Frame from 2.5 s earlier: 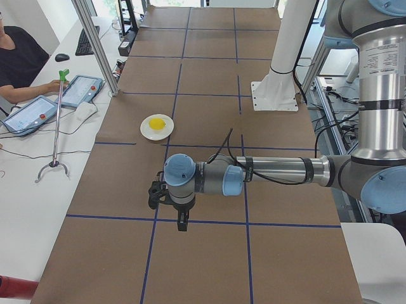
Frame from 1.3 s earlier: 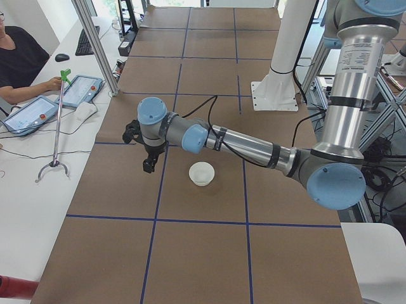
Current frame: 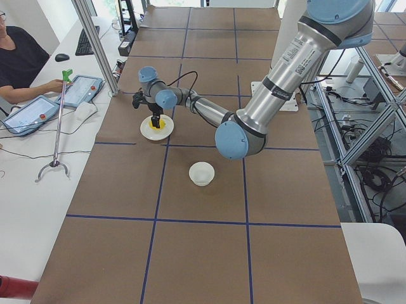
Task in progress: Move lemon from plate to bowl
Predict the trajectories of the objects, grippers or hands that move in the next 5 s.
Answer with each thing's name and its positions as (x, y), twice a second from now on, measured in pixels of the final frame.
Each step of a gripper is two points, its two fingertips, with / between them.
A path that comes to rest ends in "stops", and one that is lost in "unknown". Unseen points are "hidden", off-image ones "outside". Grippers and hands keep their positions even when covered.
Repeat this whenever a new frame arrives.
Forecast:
yellow lemon: (157, 123) (157, 123) (157, 123) (157, 123) (157, 123) (157, 120) (173, 128) (188, 149) (196, 162) (199, 167) (201, 171)
black robot gripper: (156, 128)/(157, 122) (154, 128)/(155, 122) (155, 130)/(156, 123) (156, 131)/(157, 124) (155, 129)/(156, 124) (155, 125)/(157, 119) (173, 134)/(174, 128) (189, 156)/(190, 149) (197, 168)/(198, 161) stops

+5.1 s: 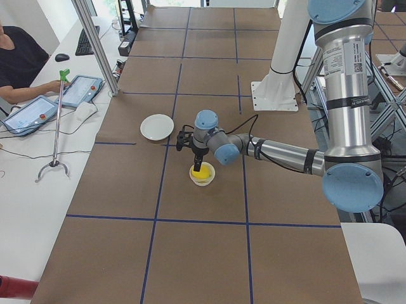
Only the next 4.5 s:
black robot gripper: (197, 171)/(198, 163) (185, 179)/(187, 171) (174, 186)/(175, 179) (170, 198)/(171, 190) (171, 213)/(173, 204) (172, 226)/(174, 216) stops

